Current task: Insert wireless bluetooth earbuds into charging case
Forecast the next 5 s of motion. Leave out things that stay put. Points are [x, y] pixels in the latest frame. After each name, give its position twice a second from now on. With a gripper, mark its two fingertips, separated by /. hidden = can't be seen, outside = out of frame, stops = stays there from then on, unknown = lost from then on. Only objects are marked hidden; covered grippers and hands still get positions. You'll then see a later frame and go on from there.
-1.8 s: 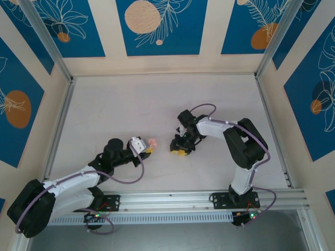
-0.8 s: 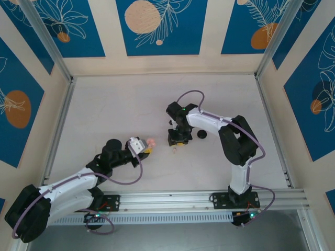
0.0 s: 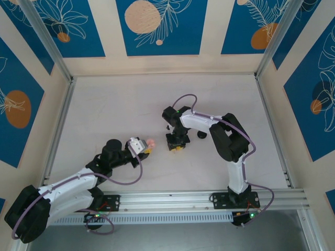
pink round charging case: [151, 143] [151, 143] [153, 144] [159, 140] [164, 135] [165, 133] stops
pink earbud: [174, 151] [176, 151] hidden hidden [169, 133] stops
robot's left gripper: [149, 146]/[151, 149] [149, 146]/[151, 149] [153, 147]/[154, 149] [160, 145]/[161, 147] [165, 139]/[166, 141] [166, 137]/[167, 139] stops
robot's right gripper: [175, 149]/[179, 148] [176, 149]/[179, 148] [176, 144]/[178, 144] [174, 136]/[176, 135] [173, 130]/[175, 130] [172, 129]/[173, 128] [171, 128]/[172, 128] [170, 129]/[171, 128] [169, 130]/[171, 129] stops

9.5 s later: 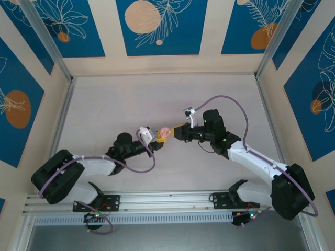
robot's right gripper: [173, 128]/[175, 127] [172, 129]/[174, 129] [172, 130]/[173, 129] [172, 131]/[173, 130] [172, 132]/[172, 132] [172, 134]/[173, 133] [177, 128]/[179, 127] [173, 134]/[174, 133] [173, 135]/[173, 135] [176, 132]/[177, 131] [172, 137]/[172, 136]

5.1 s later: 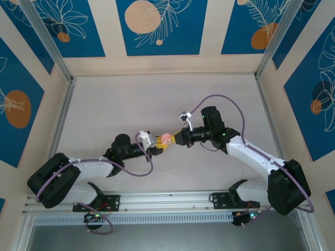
pink round charging case: [166, 139] [167, 139] [167, 140] [169, 136] [173, 131] [185, 125] [189, 130] [190, 133] stops
robot's left gripper: [167, 142]/[168, 145] [167, 143]/[168, 146] [168, 143]/[168, 146] [168, 143]/[169, 145] [172, 133]/[174, 134] [186, 127]/[188, 127] [191, 134]/[193, 133] [193, 136]/[194, 135] [190, 136]/[194, 134] [182, 134]/[189, 133] [122, 114]/[142, 116]
robot's right gripper: [171, 137]/[172, 136] [175, 133]/[178, 130] [170, 136]/[173, 133] [171, 136]/[172, 134] [189, 125]/[192, 125] [206, 126]/[210, 127] [207, 130]/[211, 132] [207, 131]/[210, 133] [208, 131]/[211, 133] [208, 131]/[213, 133] [214, 122]/[229, 126]

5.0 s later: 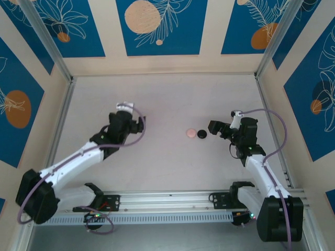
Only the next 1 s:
robot's left gripper: [121, 114]/[141, 117] [99, 122]/[118, 123] [94, 118]/[113, 117]
robot's right gripper: [214, 122]/[230, 126] [217, 120]/[233, 122] [212, 119]/[228, 119]

